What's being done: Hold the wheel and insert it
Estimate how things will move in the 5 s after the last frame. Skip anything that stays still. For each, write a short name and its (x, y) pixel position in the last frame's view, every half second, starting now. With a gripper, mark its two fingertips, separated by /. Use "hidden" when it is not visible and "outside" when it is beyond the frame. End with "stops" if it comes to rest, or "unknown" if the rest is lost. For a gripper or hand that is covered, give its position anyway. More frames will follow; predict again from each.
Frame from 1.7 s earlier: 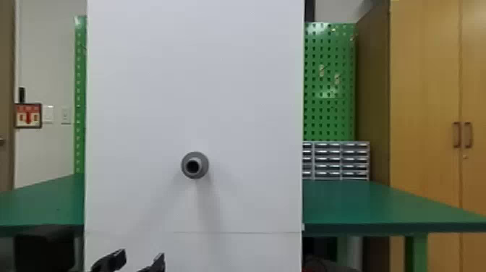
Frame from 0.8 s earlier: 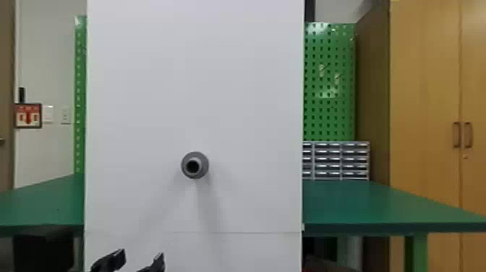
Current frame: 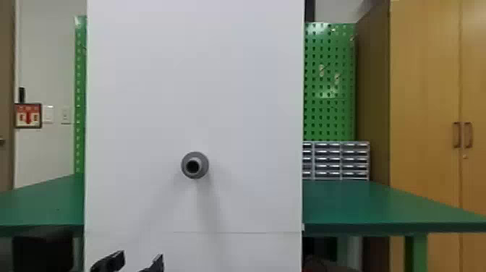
gray five-spoke wheel: hidden hidden (293, 271) (292, 247) (290, 216) (289, 191) (291, 174) (286, 170) (281, 169) (261, 168) (239, 167)
robot's left gripper: (136, 256)/(170, 259) (136, 256)/(170, 259) (139, 255)/(173, 258) (142, 254)/(176, 258) (148, 252)/(181, 256) (151, 251)/(185, 255) (157, 251)/(190, 256) stops
robot's right gripper: outside outside outside/(363, 271) (352, 237)/(358, 236) (349, 206)/(355, 205) (352, 176)/(358, 175) (354, 162)/(359, 161) (348, 159)/(354, 159) (342, 159)/(347, 159) (323, 162)/(329, 161) (306, 160)/(312, 159)

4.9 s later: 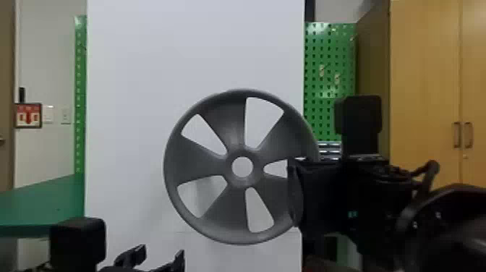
gray five-spoke wheel: (242, 166) (225, 169) (208, 171) (193, 172) (188, 172) (193, 164) (193, 163) (192, 163) (193, 164) stops
robot's left gripper: (156, 250)/(190, 255) (158, 248)/(191, 253) (159, 246)/(192, 251) (161, 246)/(194, 251) (161, 246)/(195, 252) (162, 246)/(195, 252) (161, 246)/(195, 252) (162, 246)/(195, 252) (161, 246)/(195, 252) (163, 245)/(197, 251) (166, 245)/(199, 250)
robot's right gripper: (309, 160)/(315, 159) (294, 162)/(300, 162) (282, 168)/(288, 168) (266, 164)/(272, 164) (261, 165)/(267, 164) (265, 159)/(271, 159) (265, 158)/(271, 158) (265, 158)/(271, 158) (265, 159)/(271, 159) (265, 161)/(270, 161) (263, 162)/(269, 162)

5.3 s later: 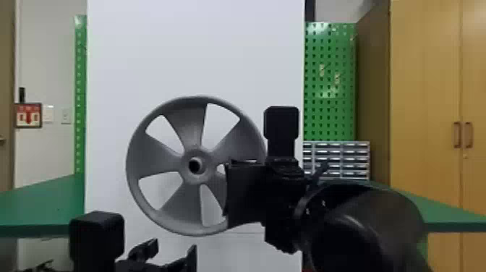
robot's left gripper: (168, 244)/(201, 250) (169, 242)/(202, 248) (170, 241)/(203, 247) (172, 241)/(205, 247) (175, 240)/(208, 247) (176, 240)/(209, 246) stops
robot's right gripper: (262, 163)/(267, 163) (261, 163)/(266, 163) (255, 163)/(260, 163) (254, 163)/(258, 163) (250, 162)/(255, 162) (248, 163)/(252, 163) (252, 161)/(257, 161) (254, 163)/(259, 163) (251, 161)/(256, 161) (256, 162)/(260, 162) (261, 158)/(265, 158)

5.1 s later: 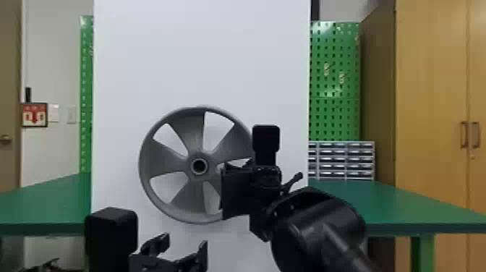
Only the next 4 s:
robot's left gripper: (179, 239)/(212, 245) (180, 238)/(213, 245) (180, 238)/(213, 245) (179, 239)/(212, 246) (178, 241)/(210, 248) (176, 239)/(209, 246) (176, 238)/(208, 244) (172, 238)/(204, 244) (164, 241)/(197, 246)
robot's right gripper: (261, 158)/(266, 158) (251, 159)/(273, 160) (241, 162)/(281, 163) (236, 161)/(277, 164) (231, 159)/(278, 162) (246, 182)/(295, 184) (278, 237)/(328, 238) outside outside

